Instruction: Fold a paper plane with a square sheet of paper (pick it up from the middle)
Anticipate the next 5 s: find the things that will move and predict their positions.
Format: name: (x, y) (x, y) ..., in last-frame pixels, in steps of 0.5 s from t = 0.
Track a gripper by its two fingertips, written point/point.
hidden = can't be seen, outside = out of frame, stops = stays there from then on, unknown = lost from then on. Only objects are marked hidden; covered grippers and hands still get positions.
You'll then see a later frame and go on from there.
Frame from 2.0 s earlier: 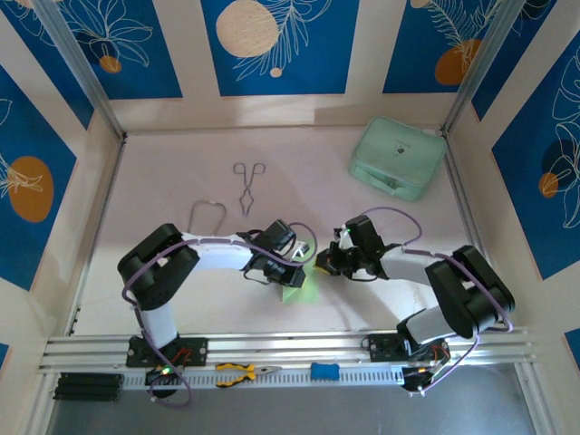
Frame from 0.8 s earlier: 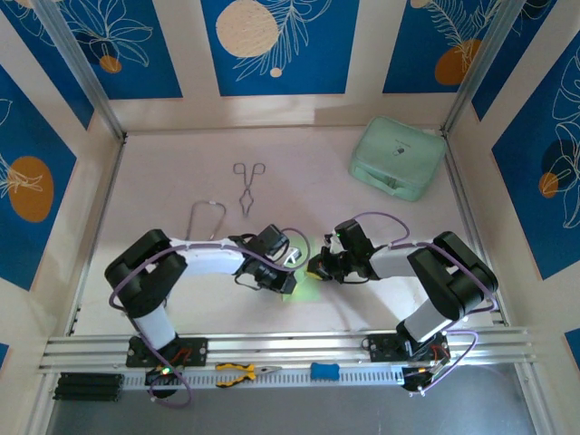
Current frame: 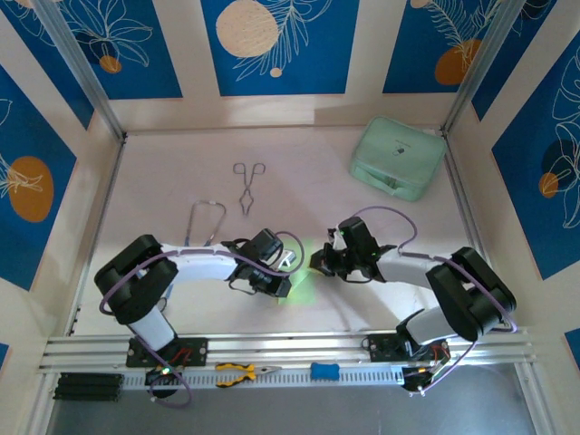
light green paper sheet: (297, 271) (300, 266) (303, 264) (304, 263) (304, 262) stops
robot's left gripper: (287, 294)/(288, 294) (291, 289)/(292, 289) (287, 292)/(288, 292) (288, 292)/(289, 292) (288, 291)/(289, 292) (290, 289)/(290, 289) (291, 288)/(291, 288) (300, 266)/(301, 267) stops
robot's right gripper: (309, 265)/(310, 265) (303, 271)/(304, 271) (305, 269)/(305, 269) (297, 272)/(297, 272) (294, 280)/(294, 281) (299, 274)/(300, 274) (317, 263)/(317, 264) (321, 267)/(325, 270) (319, 279)/(327, 284) (320, 283)/(328, 288) (315, 280)/(323, 285)

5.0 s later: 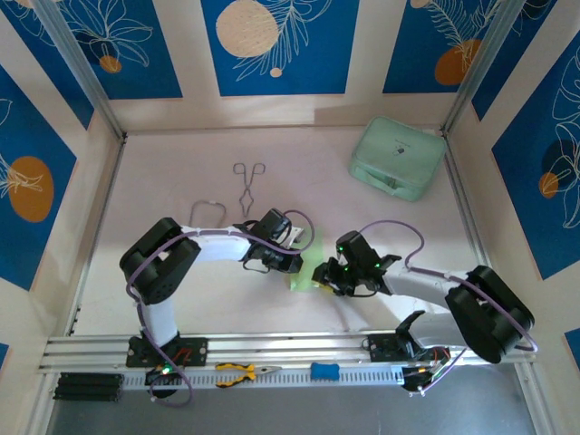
light green paper sheet: (306, 259) (305, 260) (304, 260) (304, 260) (305, 259) (316, 255) (329, 253) (338, 252) (326, 255) (315, 258) (308, 259)
robot's left gripper: (299, 269)/(300, 269) (299, 269)/(300, 269) (299, 269)/(299, 269) (298, 270)/(299, 270) (295, 267)/(299, 268) (278, 244)/(288, 247) (247, 240)/(263, 241) (205, 243)/(227, 240) (210, 247)/(233, 244) (262, 250)/(275, 247) (276, 253)/(288, 250)
robot's right gripper: (315, 279)/(323, 284) (310, 263)/(318, 270) (312, 258)/(318, 263) (312, 256)/(316, 259) (312, 255)/(313, 256) (326, 239)/(326, 239) (344, 231)/(344, 231) (328, 240)/(329, 240) (286, 257)/(297, 255) (315, 258)/(317, 259) (316, 266)/(317, 267)

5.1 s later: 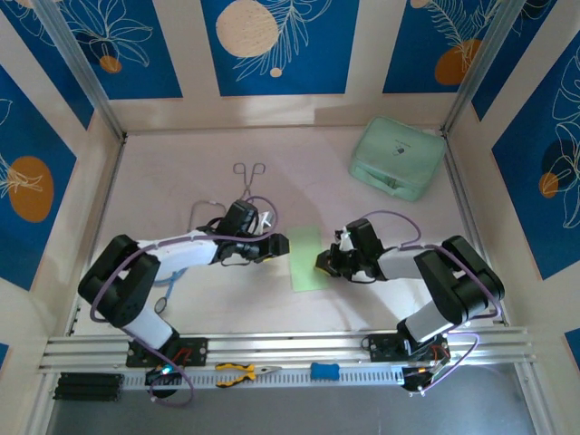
robot's left gripper: (278, 254)/(289, 250) (283, 256)/(294, 251) (284, 258)/(296, 253) (290, 261)/(299, 257) (294, 262)/(301, 258) (291, 262)/(300, 259) (291, 261)/(300, 258) (293, 261)/(302, 258) (296, 260)/(297, 260) (292, 257)/(292, 256) (290, 257)/(290, 256)
robot's right gripper: (315, 266)/(316, 266) (319, 270)/(320, 271) (320, 271)/(322, 272) (319, 271)/(320, 272) (319, 270)/(320, 271) (318, 270)/(319, 271) (317, 270)/(319, 271) (317, 270)/(318, 271) (312, 267)/(317, 271) (295, 278)/(309, 269) (288, 293)/(298, 275)

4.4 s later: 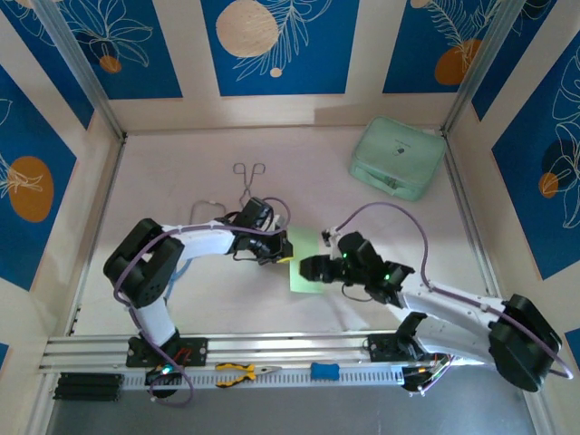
light green paper sheet: (304, 260) (303, 260) (302, 259) (301, 259) (301, 258) (295, 260) (291, 261) stops
robot's left gripper: (292, 257)/(293, 257) (290, 257)/(290, 256) (290, 256)/(290, 256) (290, 256)/(290, 256) (290, 256)/(290, 256) (269, 246)/(282, 241) (277, 231)/(284, 228) (290, 236)/(293, 235) (288, 247)/(290, 246) stops
robot's right gripper: (301, 265)/(314, 263) (290, 294)/(300, 276) (293, 287)/(301, 275) (294, 284)/(300, 276) (297, 280)/(299, 278) (295, 278)/(296, 278) (287, 274)/(288, 273) (283, 278)/(284, 278) (287, 270)/(287, 270) (291, 270)/(291, 270) (296, 270)/(297, 270)

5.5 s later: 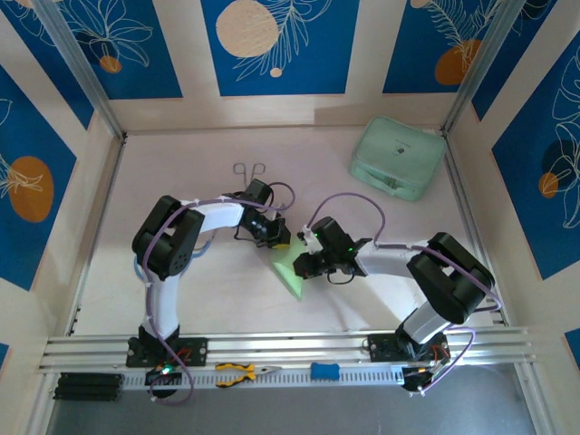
robot's left gripper: (288, 247)/(290, 246) (288, 247)/(290, 246) (288, 247)/(290, 246) (288, 247)/(290, 247) (288, 247)/(290, 247) (288, 247)/(290, 247) (288, 247)/(290, 247) (288, 247)/(290, 247) (288, 247)/(290, 247) (281, 235)/(286, 233) (284, 261)/(284, 261)

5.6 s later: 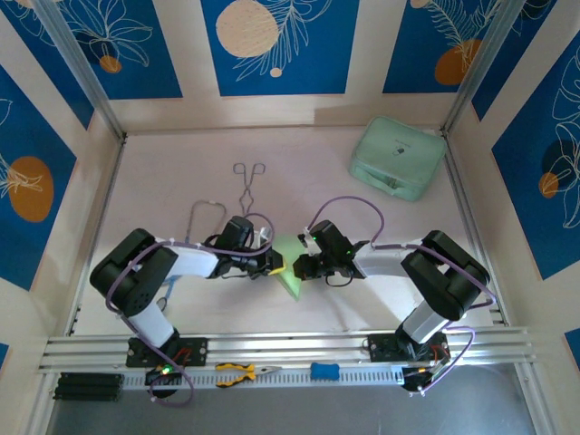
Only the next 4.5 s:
robot's right gripper: (296, 271)/(296, 270) (295, 271)/(297, 271) (288, 268)/(293, 268) (287, 284)/(287, 284) (283, 283)/(284, 283) (287, 287)/(288, 287) (291, 290)/(291, 290) (296, 301)/(297, 301) (294, 284)/(296, 284) (286, 286)/(287, 287)

